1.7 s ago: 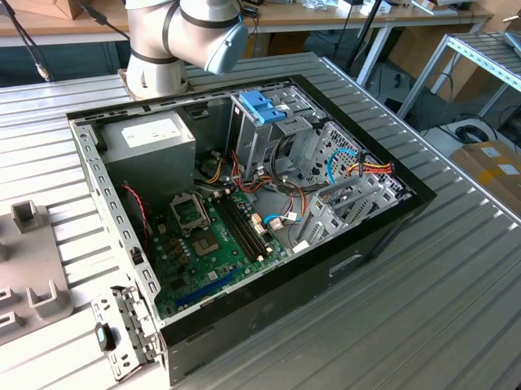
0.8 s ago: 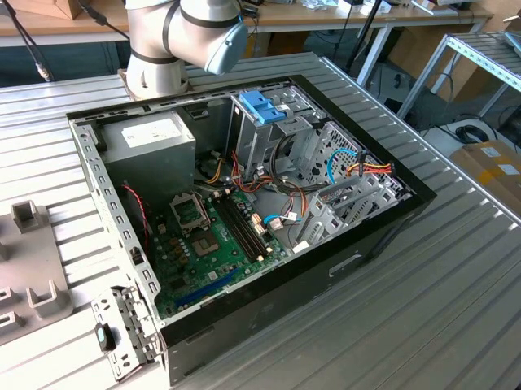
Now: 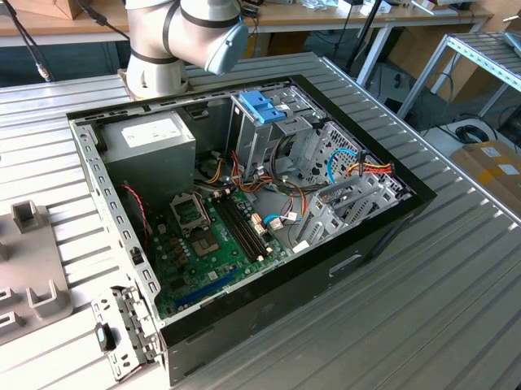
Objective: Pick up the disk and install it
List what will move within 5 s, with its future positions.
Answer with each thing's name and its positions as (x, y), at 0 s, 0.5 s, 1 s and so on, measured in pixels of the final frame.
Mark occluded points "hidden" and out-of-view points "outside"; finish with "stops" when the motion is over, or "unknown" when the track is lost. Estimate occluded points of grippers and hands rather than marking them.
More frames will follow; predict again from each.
hard disk in blue caddy: hidden (5, 142) (7, 139) (7, 136) (8, 135) (8, 133) (9, 130) (10, 128) (10, 126) (11, 124) (11, 122)

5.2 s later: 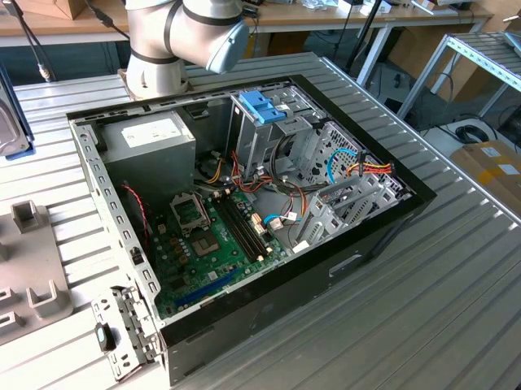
hard disk in blue caddy: (11, 121) (12, 119) (13, 117) (13, 115) (14, 113) (14, 111) (15, 110) (15, 107) (15, 105) stops

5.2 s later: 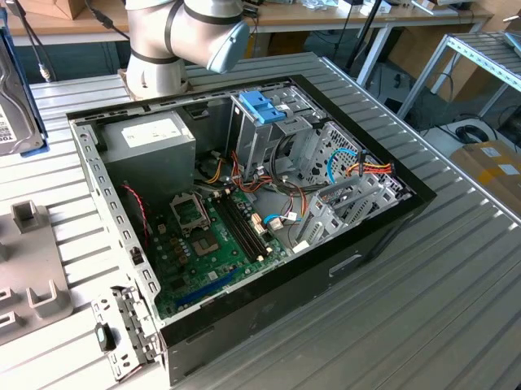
hard disk in blue caddy: (16, 102) (17, 100) (17, 98) (17, 97) (18, 95) (18, 94) (19, 93) (19, 92) stops

